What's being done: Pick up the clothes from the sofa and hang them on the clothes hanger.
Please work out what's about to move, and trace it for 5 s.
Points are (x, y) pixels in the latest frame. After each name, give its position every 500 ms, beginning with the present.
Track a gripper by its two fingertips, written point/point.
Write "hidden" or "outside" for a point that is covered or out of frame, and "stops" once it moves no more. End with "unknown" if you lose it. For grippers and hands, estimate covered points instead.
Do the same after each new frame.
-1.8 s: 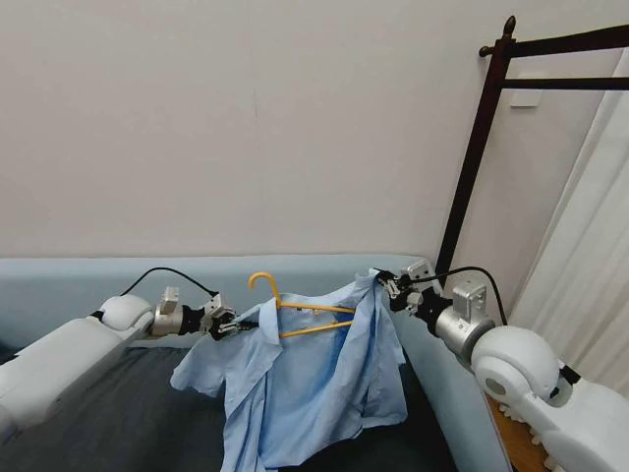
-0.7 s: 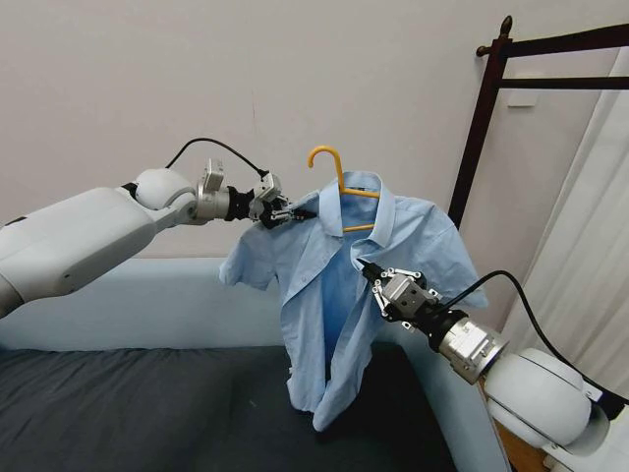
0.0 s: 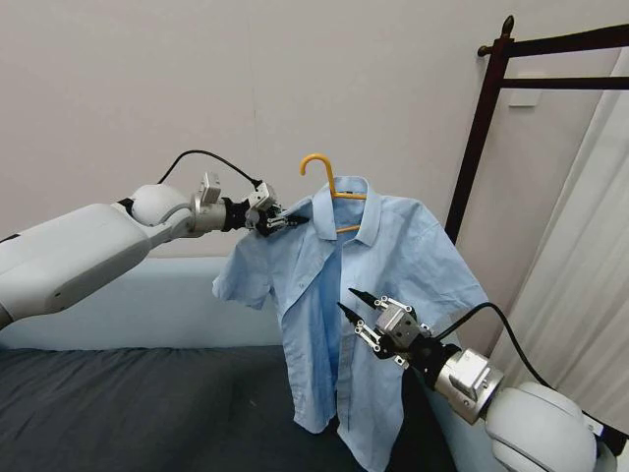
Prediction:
light blue shirt: (351, 300) (344, 307) (355, 313) (359, 316) (362, 318) (365, 320) (384, 324) (382, 326) (383, 331) (387, 339) (388, 345)
yellow plastic hanger: (339, 206) (344, 218) (354, 227) (362, 231) (368, 232) (373, 233) (394, 239) (381, 245) (375, 254) (375, 266) (376, 279)
robot's left gripper: (304, 219)/(304, 219) (309, 232)/(309, 232) (318, 245)/(319, 246) (328, 248)/(328, 248) (327, 248)/(328, 248) (331, 248)/(331, 249) (353, 255)/(353, 255) (343, 260)/(344, 260) (338, 268)/(338, 268) (339, 277)/(339, 277) (341, 286)/(341, 287)
robot's right gripper: (353, 292)/(343, 303) (399, 236)/(363, 257) (421, 213)/(380, 240) (414, 229)/(382, 249) (410, 246)/(402, 252) (403, 244)/(403, 244) (398, 248)/(398, 249) (401, 238)/(383, 253) (443, 225)/(414, 254) (443, 256)/(426, 291) (431, 285)/(425, 301)

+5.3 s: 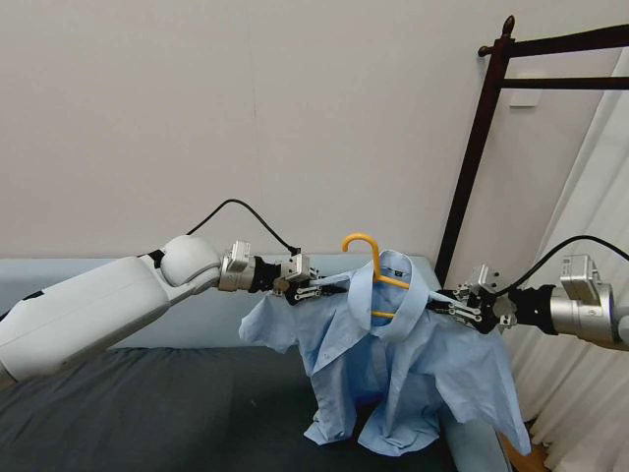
light blue shirt: (389, 349) (391, 342) (396, 327) (411, 306) (413, 309) (417, 308) (420, 309) stops
yellow plastic hanger: (376, 286) (381, 265) (395, 236) (409, 200) (412, 203) (417, 201) (422, 200) (421, 202) (419, 203) stops
robot's left gripper: (341, 289)/(341, 290) (340, 260)/(342, 276) (296, 216)/(315, 252) (328, 220)/(364, 241) (350, 221)/(379, 235) (359, 229)/(367, 234) (369, 234)/(369, 234) (361, 229)/(372, 235) (377, 225)/(396, 234) (377, 232)/(378, 233) (383, 240)/(384, 240)
robot's right gripper: (425, 297)/(424, 301) (429, 284)/(427, 287) (441, 255)/(438, 257) (447, 232)/(444, 234) (449, 234)/(446, 235) (451, 238)/(448, 240) stops

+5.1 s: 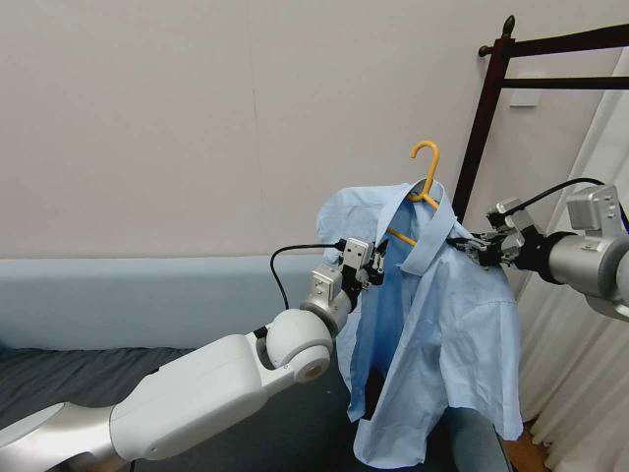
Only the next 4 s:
light blue shirt: (421, 312) (429, 311) (477, 308) (473, 276) (480, 244) (483, 238) (478, 244) (472, 250) (467, 253)
yellow plastic hanger: (418, 206) (429, 207) (515, 203) (517, 164) (530, 122) (539, 111) (533, 117) (524, 124) (518, 128)
robot's left gripper: (383, 242)/(383, 242) (361, 261)/(376, 268) (266, 299)/(303, 307) (245, 357)/(286, 364) (241, 356)/(283, 363) (235, 352)/(279, 360) (231, 351)/(275, 358) (227, 351)/(272, 358) (221, 355)/(265, 356)
robot's right gripper: (454, 236)/(451, 237) (462, 238)/(459, 239) (551, 232)/(546, 233) (527, 185)/(523, 186) (550, 143)/(546, 145) (556, 135)/(552, 136) (545, 145)/(540, 146) (548, 135)/(518, 143) (506, 183)/(458, 195)

